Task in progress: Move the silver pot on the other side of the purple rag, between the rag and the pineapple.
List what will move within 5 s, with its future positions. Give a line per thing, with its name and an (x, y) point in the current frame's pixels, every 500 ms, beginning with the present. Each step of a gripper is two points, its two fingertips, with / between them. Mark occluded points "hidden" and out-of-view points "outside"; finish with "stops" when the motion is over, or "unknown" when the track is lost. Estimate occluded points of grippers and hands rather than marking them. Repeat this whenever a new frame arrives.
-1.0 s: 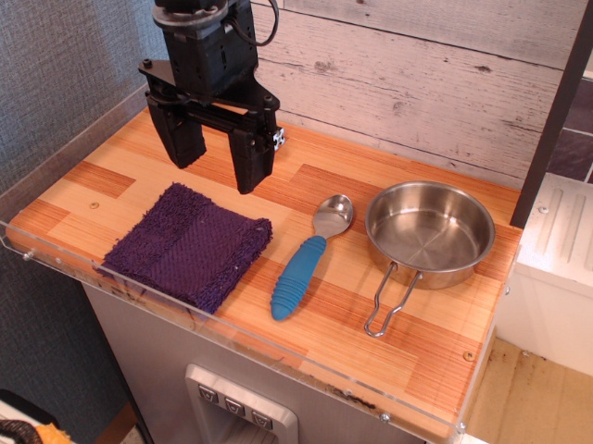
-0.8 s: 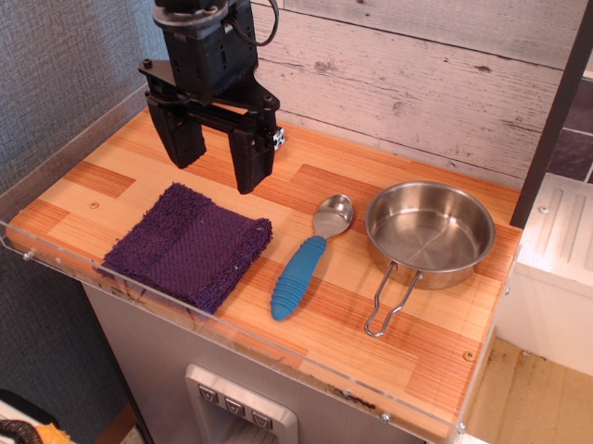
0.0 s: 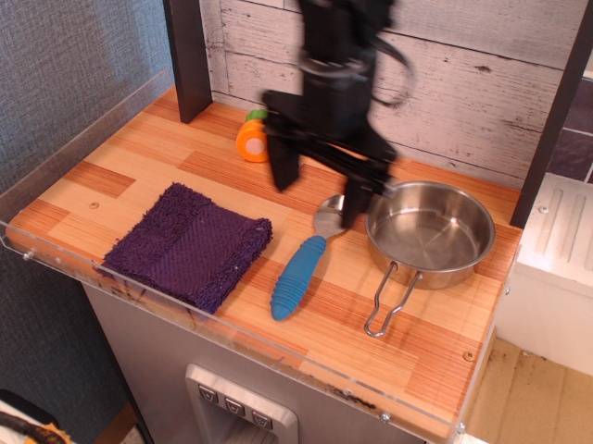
silver pot with wire handle: (428, 238) (428, 238) (428, 238) (420, 217) (403, 179) (269, 140) (144, 115) (124, 138) (117, 146) (141, 154) (149, 162)
black robot gripper: (284, 188)/(350, 225) (331, 210)/(393, 241) (348, 230)/(392, 253) (351, 218)/(373, 227) (339, 186)/(350, 191) (216, 148)/(226, 153) (96, 117)/(107, 121) (81, 136)/(90, 141) (74, 143)/(83, 147) (97, 151)/(111, 155) (92, 152)/(129, 160)

